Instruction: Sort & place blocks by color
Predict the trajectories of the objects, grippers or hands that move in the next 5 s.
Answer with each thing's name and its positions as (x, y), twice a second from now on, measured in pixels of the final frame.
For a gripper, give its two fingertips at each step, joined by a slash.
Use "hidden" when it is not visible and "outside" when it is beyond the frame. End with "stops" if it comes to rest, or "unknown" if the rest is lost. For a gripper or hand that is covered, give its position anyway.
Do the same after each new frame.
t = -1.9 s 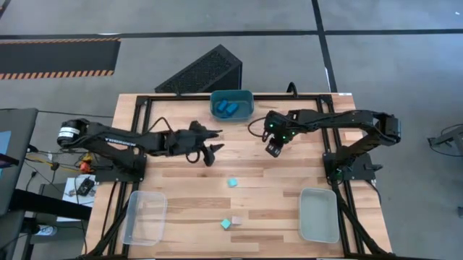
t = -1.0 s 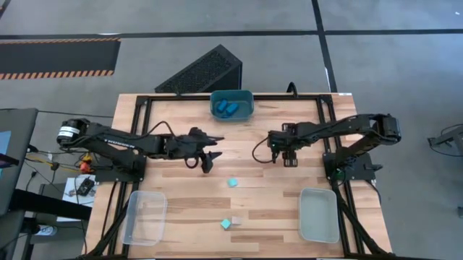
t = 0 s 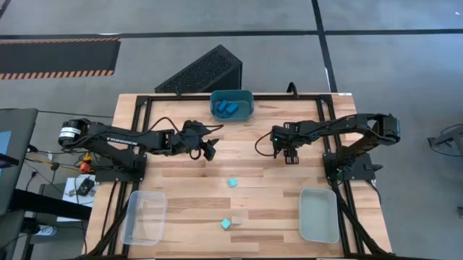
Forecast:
robot's left gripper: (212, 132)/(219, 139) (216, 133)/(221, 141) (226, 120)/(230, 124) (237, 121)/(240, 124) (237, 121)/(239, 123) (228, 120)/(231, 122) (196, 133)/(200, 135) (159, 186)/(163, 188) (145, 208)/(151, 211) (144, 206)/(152, 210) (144, 205)/(154, 213)
robot's right gripper: (286, 152)/(286, 142) (284, 152)/(285, 147) (257, 141)/(261, 135) (239, 132)/(242, 125) (239, 128)/(241, 121) (244, 128)/(250, 117) (246, 128)/(251, 118) (240, 158)/(242, 148) (238, 159)/(241, 149) (224, 164)/(226, 155) (197, 166)/(197, 156)

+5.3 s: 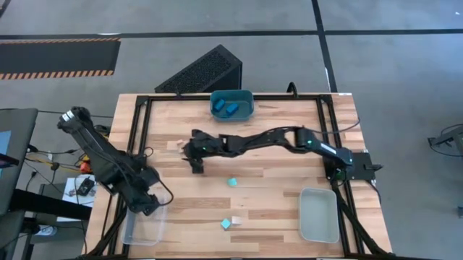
wooden arch block: (181, 147) (181, 145) (181, 144) (182, 142) (200, 131) (214, 126) (217, 127) (216, 128) (205, 143) hidden hidden
robot's left gripper: (148, 192)/(155, 203) (153, 171)/(157, 184) (154, 160)/(158, 173) (158, 148)/(162, 162) (182, 130)/(188, 143) (209, 126)/(213, 141) (214, 119)/(220, 131) (216, 130)/(217, 131) (191, 142)/(192, 143) (160, 194)/(161, 195) (151, 211)/(154, 213)
robot's right gripper: (183, 159)/(183, 149) (183, 153)/(183, 143) (181, 152)/(181, 147) (182, 145)/(183, 143) (204, 134)/(203, 133) (220, 128)/(220, 127) (220, 132)/(220, 131) (221, 132)/(220, 130) (224, 132)/(224, 129) (234, 135)/(234, 132) (246, 136)/(245, 134)

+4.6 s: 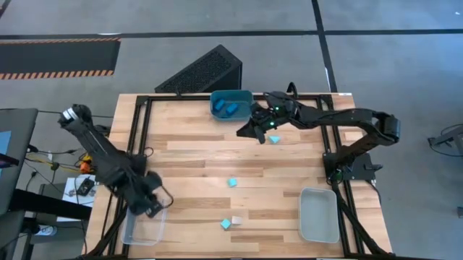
wooden cube: (237, 221) (237, 221) (237, 221) (237, 221) (237, 221) (237, 221) hidden hidden hidden hidden (242, 158)
robot's left gripper: (155, 202)/(156, 203) (153, 210)/(157, 213) (165, 193)/(172, 196) (202, 179)/(205, 183) (212, 180)/(214, 183) (204, 176)/(205, 182) (194, 199)/(195, 210) (193, 199)/(193, 210) (190, 186)/(192, 195) (194, 176)/(196, 185) (217, 164)/(220, 170)
robot's right gripper: (237, 135)/(237, 133) (252, 134)/(251, 132) (270, 131)/(270, 127) (267, 142)/(268, 139) (258, 168)/(258, 165) (247, 197)/(248, 187) (237, 231)/(237, 218) (232, 225)/(234, 212) (231, 215)/(234, 203) (230, 204)/(231, 199) (234, 169)/(235, 163)

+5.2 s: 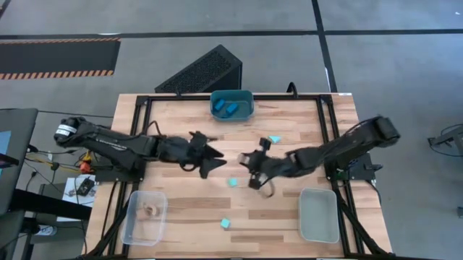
wooden cube: (242, 158) (245, 149) (244, 151) (243, 149) (243, 148) (242, 148) (242, 149) (242, 148) (242, 148) (229, 164) (216, 181)
robot's left gripper: (224, 155)/(227, 161) (242, 147)/(243, 152) (243, 144)/(247, 146) (244, 141)/(247, 143) (243, 141)/(247, 142) (245, 146)/(247, 149) (246, 148)/(247, 149) (246, 147)/(247, 149) (246, 146)/(247, 148) (239, 166)/(241, 170) (204, 176)/(209, 183)
robot's right gripper: (240, 162)/(242, 157) (245, 155)/(245, 147) (243, 155)/(242, 148) (242, 147)/(242, 140) (242, 148)/(242, 141) (241, 153)/(240, 145) (241, 153)/(241, 145) (241, 153)/(241, 143) (246, 152)/(246, 138) (256, 166)/(258, 154) (248, 181)/(250, 170)

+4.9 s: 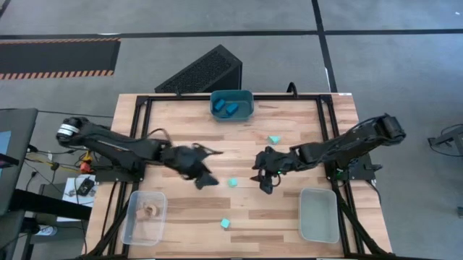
wooden cube: (216, 181) hidden hidden hidden hidden hidden hidden hidden (143, 206) stops
robot's left gripper: (214, 176)/(218, 182) (167, 199)/(174, 206) (148, 203)/(156, 211) (145, 205)/(154, 214) (142, 203)/(153, 212) (144, 200)/(157, 212) (181, 164)/(193, 176) (200, 138)/(206, 153) (213, 133)/(212, 148) (204, 138)/(203, 152) (213, 125)/(214, 139)
robot's right gripper: (251, 179)/(252, 169) (243, 176)/(244, 166) (243, 176)/(244, 166) (245, 176)/(246, 166) (252, 166)/(253, 157) (254, 163)/(256, 155) (263, 156)/(266, 147) (273, 141)/(278, 132) (269, 146)/(274, 137) (273, 150)/(276, 141) (273, 133)/(276, 124)

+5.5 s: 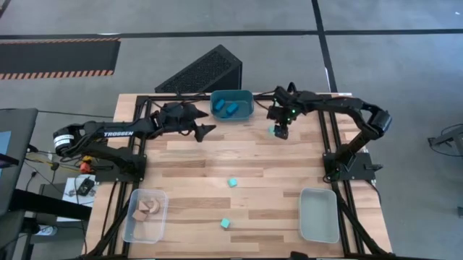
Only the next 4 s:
turquoise triangular block: (273, 131) (272, 131) hidden (243, 127) (226, 127) (218, 127) (216, 127) (226, 129) (262, 150)
robot's left gripper: (209, 115)/(216, 126) (208, 114)/(217, 124) (208, 118)/(218, 123) (217, 122)/(221, 125) (220, 127)/(221, 127) (218, 125)/(222, 128) (220, 129)/(221, 131) (223, 126)/(225, 128) (274, 158)/(276, 163)
robot's right gripper: (273, 132)/(275, 124) (273, 137)/(274, 129) (269, 135)/(271, 130) (240, 134)/(241, 130) (221, 137)/(222, 130) (213, 133)/(214, 126) (217, 133)/(222, 125) (261, 127)/(268, 117) (299, 140)/(303, 130)

